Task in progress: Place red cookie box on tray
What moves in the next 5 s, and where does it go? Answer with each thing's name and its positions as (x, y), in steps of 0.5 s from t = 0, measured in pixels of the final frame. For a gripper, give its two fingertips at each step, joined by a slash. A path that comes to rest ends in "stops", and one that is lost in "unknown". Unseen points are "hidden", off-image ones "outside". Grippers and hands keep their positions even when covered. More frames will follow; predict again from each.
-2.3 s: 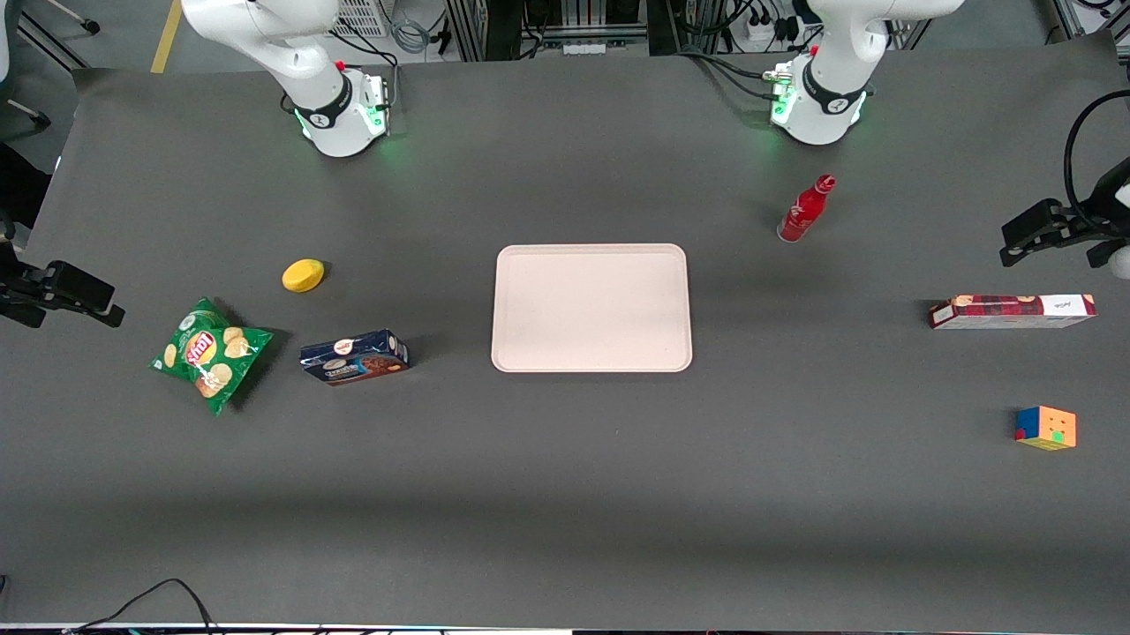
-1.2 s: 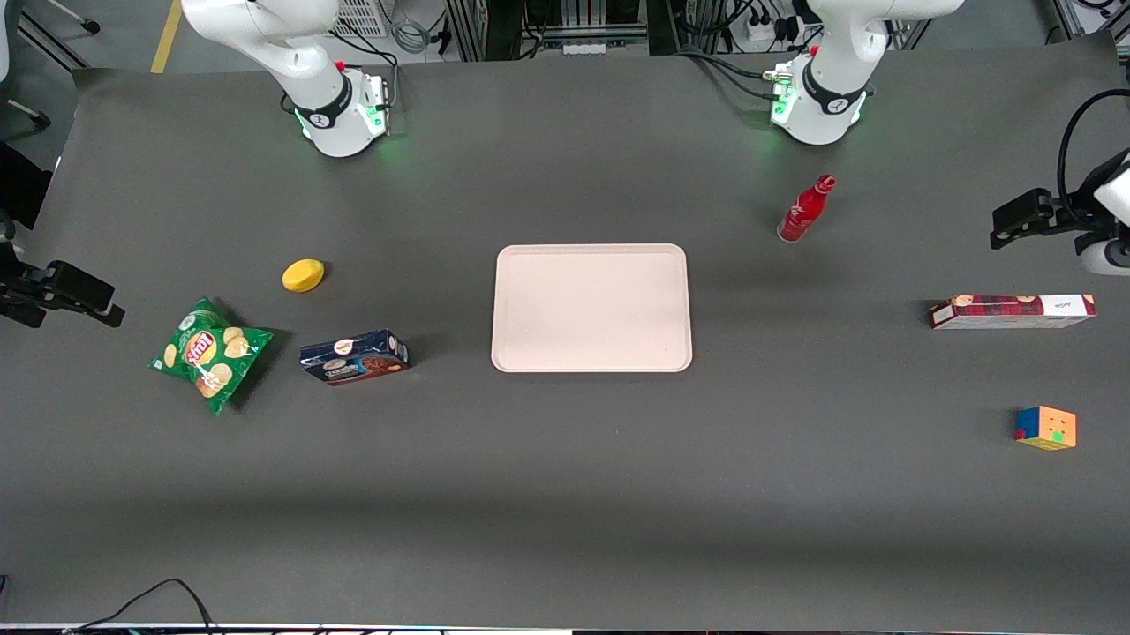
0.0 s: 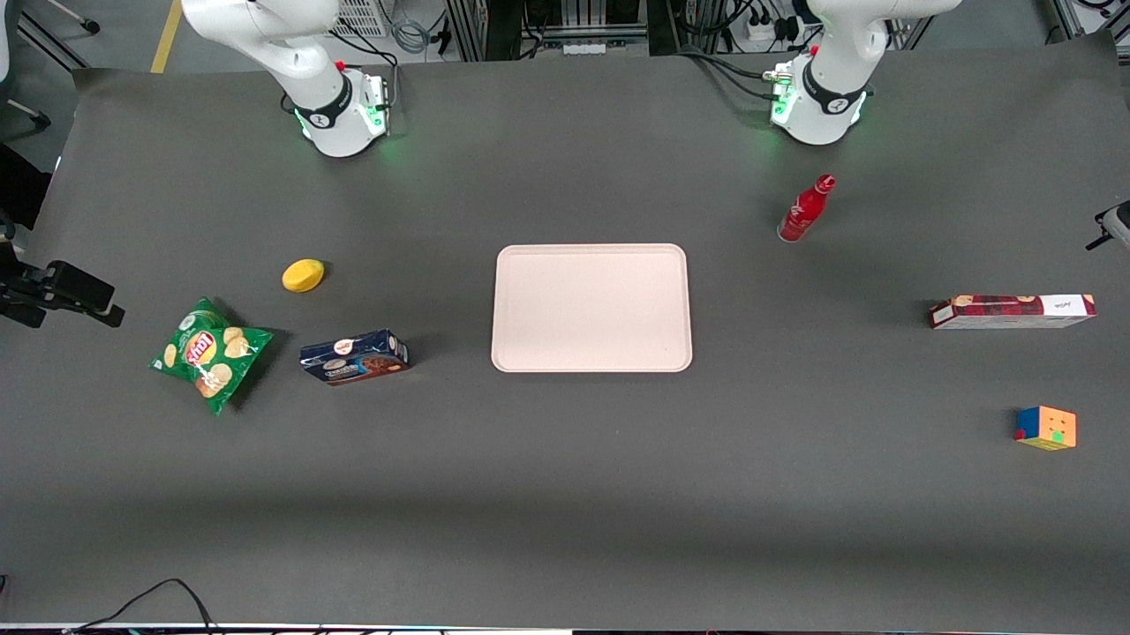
red cookie box: (1012, 312) (1012, 312) (1012, 312) (1012, 312) (1012, 312) (1012, 312) (1012, 312) (1008, 309) (1033, 322) (1081, 347) (1119, 341)
gripper: (1093, 249)/outside (1062, 242)/(1082, 292) (1043, 254)/(1061, 299) (1014, 270)/(1028, 312) (1027, 279)/(1043, 322) (1028, 284)/(1044, 328) (1014, 282)/(1027, 325) (1003, 289)/(1014, 319) (1016, 311)/(1021, 325) (1088, 338)/(1097, 353) outside

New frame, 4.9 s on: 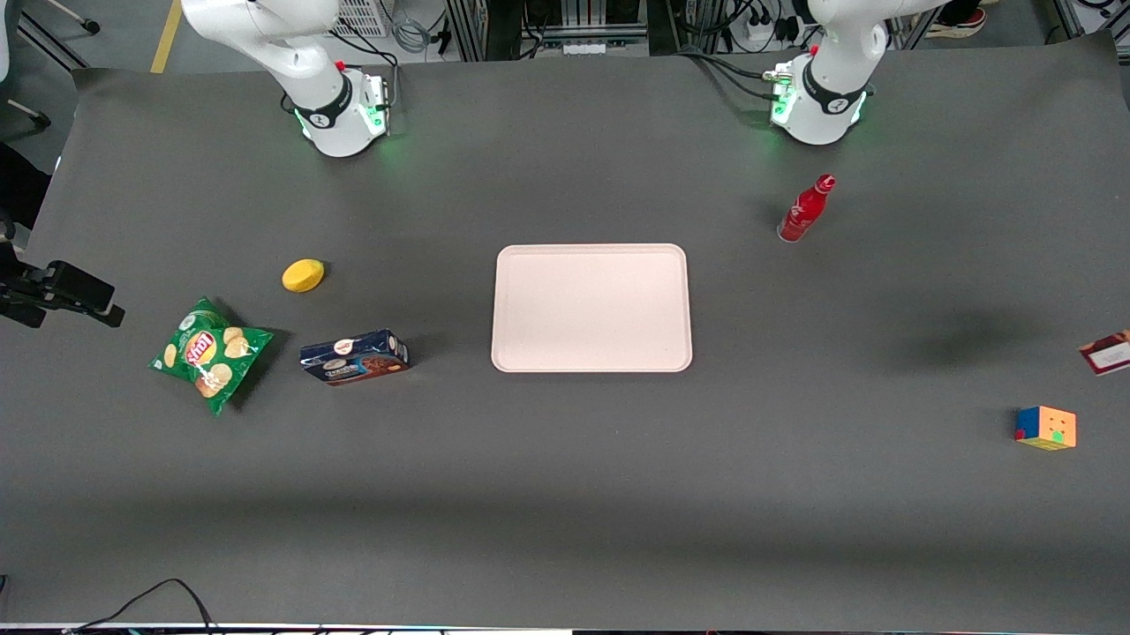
red cookie box: (1128, 342) (1033, 336) (936, 330) (847, 320) (761, 307) (676, 294) (668, 296) stops
gripper: outside (1107, 323)/(1125, 339) (943, 325)/(963, 336) (791, 301)/(811, 306) (687, 291)/(706, 293) (658, 289)/(674, 289) (658, 288)/(673, 289) (659, 290)/(673, 291) (660, 293)/(673, 294) (656, 298)/(669, 298) (648, 305)/(682, 305)

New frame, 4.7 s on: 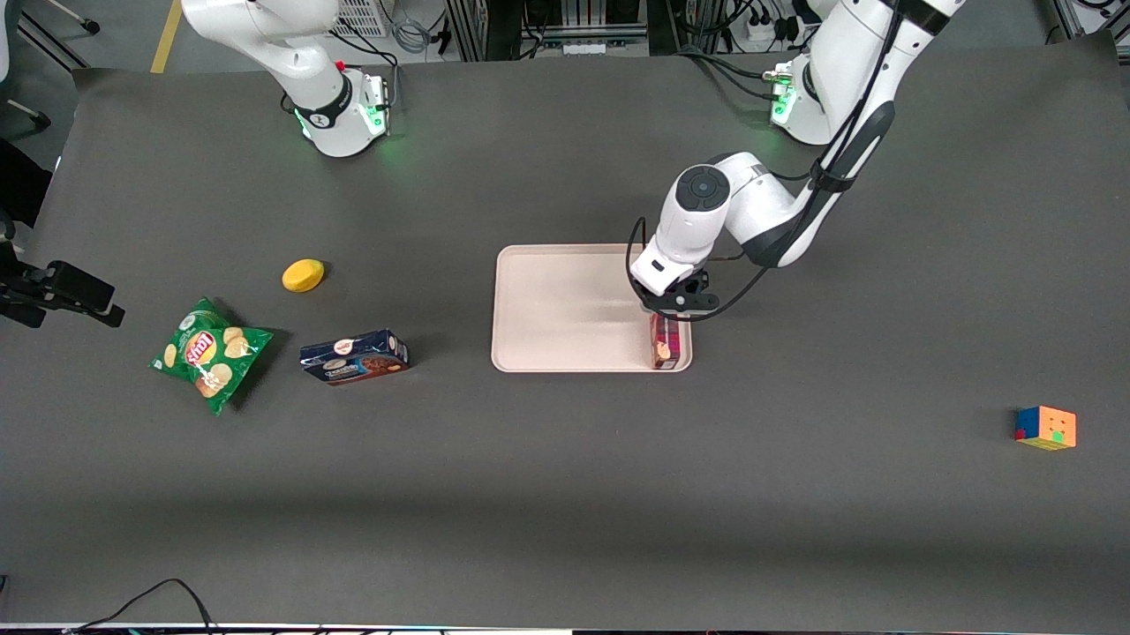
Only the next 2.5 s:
gripper: (653, 300)/(670, 300) (641, 308)/(687, 308) (650, 316)/(703, 312) (754, 285)/(820, 288) (909, 237)/(986, 233) (936, 253)/(1007, 249)

